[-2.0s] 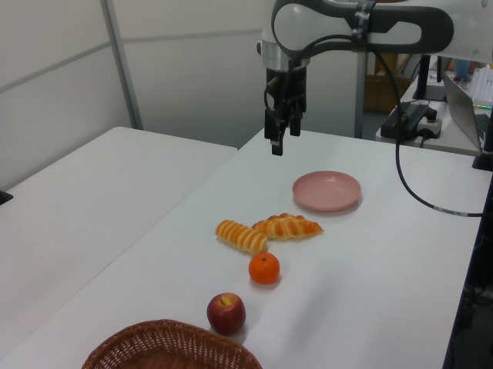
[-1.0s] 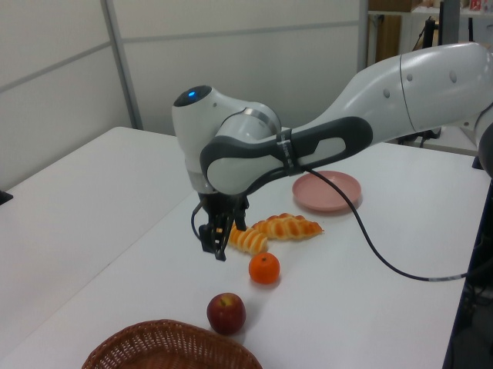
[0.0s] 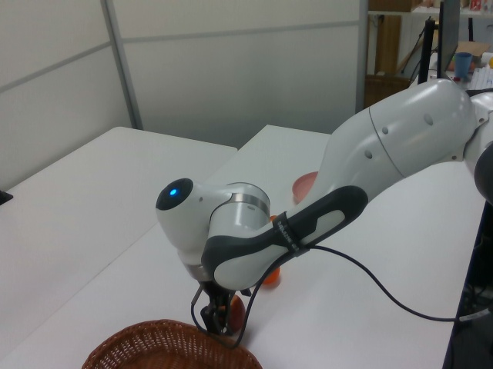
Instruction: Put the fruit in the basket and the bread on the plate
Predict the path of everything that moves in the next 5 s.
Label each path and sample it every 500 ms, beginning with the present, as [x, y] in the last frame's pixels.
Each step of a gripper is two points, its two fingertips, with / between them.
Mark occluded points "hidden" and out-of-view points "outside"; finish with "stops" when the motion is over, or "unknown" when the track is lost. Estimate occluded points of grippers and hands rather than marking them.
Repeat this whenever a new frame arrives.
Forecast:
red apple: [226, 314] [224, 314] [223, 309] [211, 298] [211, 338] [218, 364] stops
striped bread roll: hidden hidden hidden hidden hidden hidden [241, 237] [241, 237] [239, 237] [231, 240] [232, 240]
brown wicker basket: [171, 349] [171, 349] [182, 351] stops
gripper: [245, 297]/[228, 333] [241, 300]/[224, 335] [236, 296]/[219, 328] [225, 272]/[206, 302] [226, 317]/[208, 358] [228, 311]/[204, 352] [259, 223]/[233, 247] [271, 218]/[246, 237] [276, 219]/[250, 237] [265, 218]/[239, 235] [258, 224]/[231, 242]

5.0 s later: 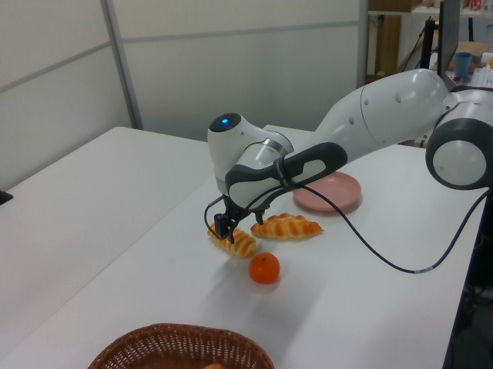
striped bread roll: [232, 240] [230, 239] [229, 227] [258, 191] [295, 174] [315, 185] [317, 193] stops
gripper: [258, 224]/[231, 242] [256, 241]/[231, 259] [244, 240]/[230, 249] [260, 186]/[251, 189] [311, 181]/[304, 185] [330, 184]/[317, 192] [334, 172]/[309, 187] [302, 182]/[281, 202] [279, 225]/[260, 249] [273, 254]/[253, 281] [273, 251]/[253, 276]

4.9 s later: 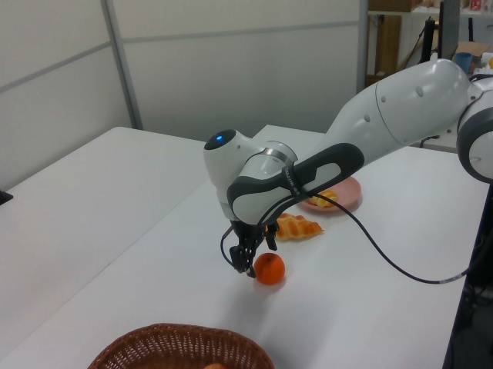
orange: [269, 269] [270, 268] [255, 262] [226, 293] [197, 320] [183, 364] hidden hidden hidden hidden hidden
gripper: [271, 251]/[251, 277] [275, 259]/[259, 282] [264, 253]/[246, 274] [230, 283]/[207, 308] [205, 306]/[178, 333] [202, 330]/[170, 367] [226, 258]/[200, 287] [283, 194]/[278, 218] [289, 202]/[287, 226] [294, 215]/[291, 238] [292, 221]/[289, 237]

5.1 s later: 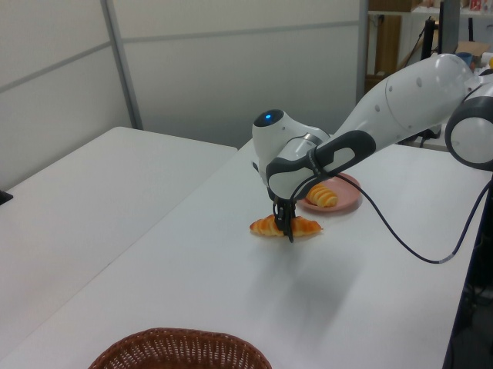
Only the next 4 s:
golden croissant: [285, 226] [285, 196] [315, 172] [335, 174] [336, 181] [335, 185] stops
gripper: [291, 221]/[288, 235] [280, 201]/[276, 206] [324, 166]/[318, 169] [344, 172]/[336, 174] [342, 181]/[328, 185] [349, 173]/[322, 181] [325, 164]/[298, 175] [307, 165]/[284, 184] [311, 153]/[291, 175]

